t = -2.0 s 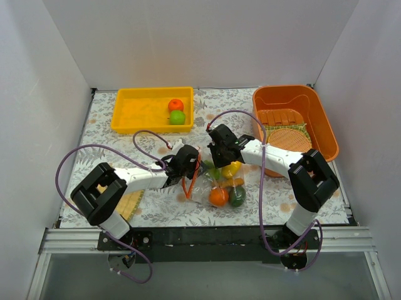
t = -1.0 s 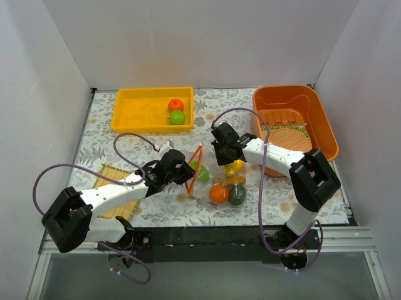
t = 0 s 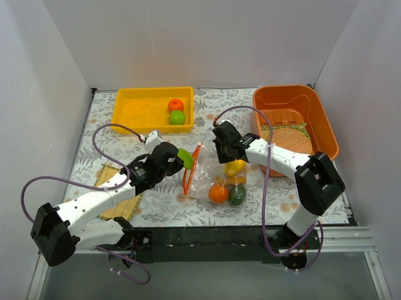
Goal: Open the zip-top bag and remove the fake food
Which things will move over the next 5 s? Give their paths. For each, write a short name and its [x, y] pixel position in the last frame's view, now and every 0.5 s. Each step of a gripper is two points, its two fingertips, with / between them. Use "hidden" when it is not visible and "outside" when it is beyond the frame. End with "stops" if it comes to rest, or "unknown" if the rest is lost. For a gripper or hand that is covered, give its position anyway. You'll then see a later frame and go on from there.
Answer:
light green starfruit: [184, 159] hidden hidden [152, 102] stops
fake orange: [219, 194] [219, 194] [219, 194] [219, 194] [219, 194] [221, 196] [222, 196] [218, 193] [212, 191] [205, 185] [198, 177]
robot's left gripper: [180, 161]/[182, 160] [164, 128]/[165, 127] [152, 115]/[159, 108] [156, 131]/[164, 124] [188, 174]/[193, 171] [191, 181]/[196, 178] [197, 186]/[202, 183] [202, 191]/[214, 187] [203, 195]/[218, 190] [199, 196]/[213, 193] [193, 187]/[207, 184]
robot's right gripper: [222, 159]/[222, 159] [223, 158]/[223, 158] [222, 157]/[222, 157] [224, 156]/[224, 156] [224, 175]/[226, 174] [226, 194]/[227, 193] [232, 195]/[233, 195] [230, 197]/[231, 197] [222, 194]/[224, 194] [223, 190]/[225, 190] [229, 190]/[231, 189]

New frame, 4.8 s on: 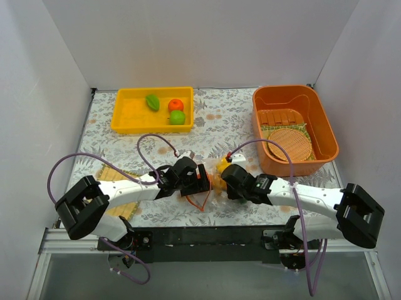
fake orange: [202, 181] [193, 171] hidden hidden [162, 115] stops
robot's left gripper: [197, 191]/[212, 188] [186, 181]/[202, 177] [166, 161]/[181, 153] [158, 116]/[170, 107] [155, 123]/[168, 113] [171, 170]/[176, 166] [193, 182]/[198, 179] [201, 190]/[206, 187] [199, 191]/[207, 187] [203, 177]/[212, 173] [202, 172]/[213, 169]
robot's right gripper: [228, 191]/[229, 191] [230, 188]/[231, 188] [230, 188]/[232, 187] [231, 186]/[232, 186] [231, 184]/[235, 183] [235, 174]/[239, 173] [241, 182]/[247, 181] [239, 184]/[245, 184] [236, 180]/[237, 180] [230, 176]/[245, 174] [232, 175]/[241, 174]

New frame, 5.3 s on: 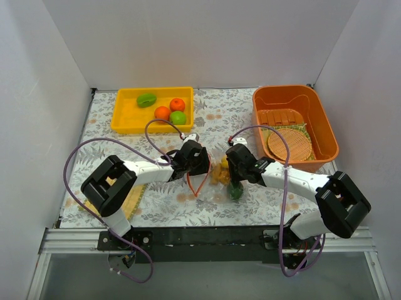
clear zip-top bag with orange zipper: [217, 176] [217, 173] [220, 175] [224, 177] [226, 178] [226, 179] [226, 179] [226, 179] [226, 179] [225, 178] [221, 176]
tan ginger root: [221, 174] [221, 174] [219, 173] [210, 171] [189, 157] [163, 135] [146, 115] [139, 115] stops
dark green avocado: [235, 190] [234, 189] [239, 189] [244, 190] [246, 191] [247, 191] [246, 190] [246, 190] [245, 190] [242, 188] [233, 182]
robot's left gripper: [203, 170]/[212, 168] [210, 169]/[216, 168] [209, 170]/[212, 169] [197, 166]/[201, 165] [172, 166]/[177, 164] [146, 131]/[150, 128] [127, 117]/[135, 109] [138, 136]/[146, 127] [186, 171]/[190, 169] [200, 186]/[203, 184] [198, 189]/[200, 187]
robot's right gripper: [232, 175]/[236, 174] [229, 174]/[232, 174] [232, 174]/[234, 174] [240, 174]/[241, 173] [243, 172]/[244, 172] [243, 172]/[244, 172] [242, 171]/[244, 171] [239, 169]/[249, 167] [244, 181]/[257, 179] [245, 181]/[246, 181] [242, 175]/[242, 175]

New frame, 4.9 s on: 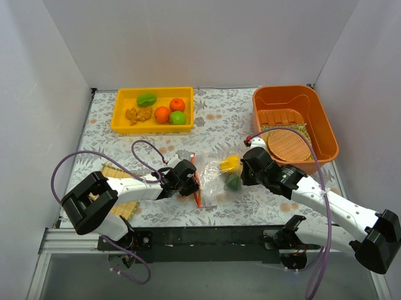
clear zip-top bag with orange zipper: [221, 176] [222, 178] [224, 179] [225, 179] [227, 179] [228, 179] [228, 178] [227, 179] [226, 179] [227, 179] [229, 179]
dark green avocado: [233, 182] [229, 185] [234, 186] [236, 185] [238, 182] [237, 181] [231, 182] [221, 181] [209, 179] [211, 177] [214, 176]
robot's left gripper: [197, 189]/[200, 187] [197, 188]/[201, 186] [199, 187]/[205, 184] [202, 187]/[208, 184] [203, 187]/[211, 184] [204, 187]/[212, 183] [207, 185]/[218, 181] [212, 188]/[225, 183] [209, 188]/[218, 185] [204, 184]/[212, 181] [201, 181]/[215, 177]
robot's right gripper: [242, 176]/[242, 176] [247, 179]/[247, 179] [242, 184]/[250, 182] [246, 185]/[249, 185] [247, 180]/[250, 180] [244, 172]/[251, 173] [241, 178]/[245, 178] [234, 185]/[237, 185] [231, 186]/[234, 185] [240, 182]/[242, 182] [226, 174]/[232, 173]

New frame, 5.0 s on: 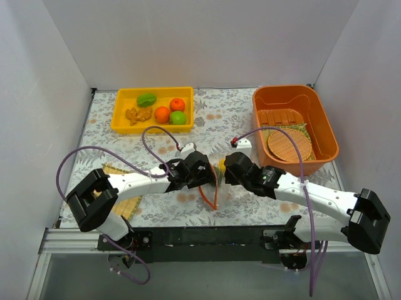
dark green avocado: [214, 176] [214, 174] [214, 173] [214, 173] [208, 175] [186, 167] [153, 115] [147, 119] [141, 118] [147, 119] [143, 119]
yellow bell pepper: [229, 165] [232, 164] [234, 164] hidden hidden hidden hidden [237, 164] stops
robot's left gripper: [201, 181]/[215, 177] [206, 175]/[218, 170] [206, 172]/[219, 167] [205, 173]/[220, 168] [203, 176]/[216, 172] [182, 173]/[195, 167] [146, 113]/[155, 102] [139, 122]/[152, 107] [173, 156]/[179, 151] [201, 173]/[206, 169] [204, 180]/[209, 176]
robot's right gripper: [226, 174]/[232, 173] [228, 161]/[233, 161] [222, 163]/[225, 163] [224, 168]/[226, 168] [225, 168]/[226, 168] [228, 165]/[230, 165] [227, 163]/[230, 163] [228, 164]/[240, 162] [232, 158]/[248, 155] stops

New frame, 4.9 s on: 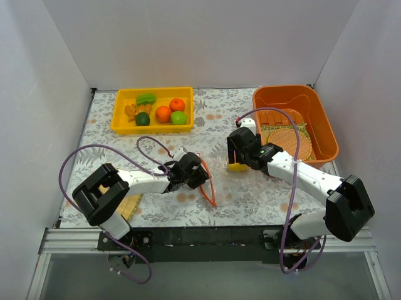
clear zip-top bag with orange zipper: [231, 178] [230, 177] [228, 175] [226, 175] [226, 176] [228, 175] [229, 174] [230, 172] stops
yellow bell pepper: [237, 164] [234, 165] [229, 167] [225, 170] [226, 168] [225, 164] [224, 159] [224, 158] [224, 156] [222, 159] [218, 165]
robot's left gripper: [205, 180]/[210, 176] [200, 179]/[206, 175] [201, 178]/[212, 170] [203, 175]/[214, 167] [205, 175]/[215, 168] [204, 176]/[215, 169] [205, 174]/[219, 168] [205, 174]/[219, 168] [204, 175]/[218, 170] [206, 170]/[221, 166] [209, 173]/[226, 171]
robot's right gripper: [233, 156]/[250, 154] [239, 155]/[239, 155] [228, 148]/[228, 148] [224, 155]/[235, 153] [222, 163]/[234, 160] [229, 156]/[240, 155] [226, 155]/[237, 155] [223, 152]/[239, 153] [223, 145]/[237, 148] [228, 156]/[230, 156] [225, 161]/[225, 161]

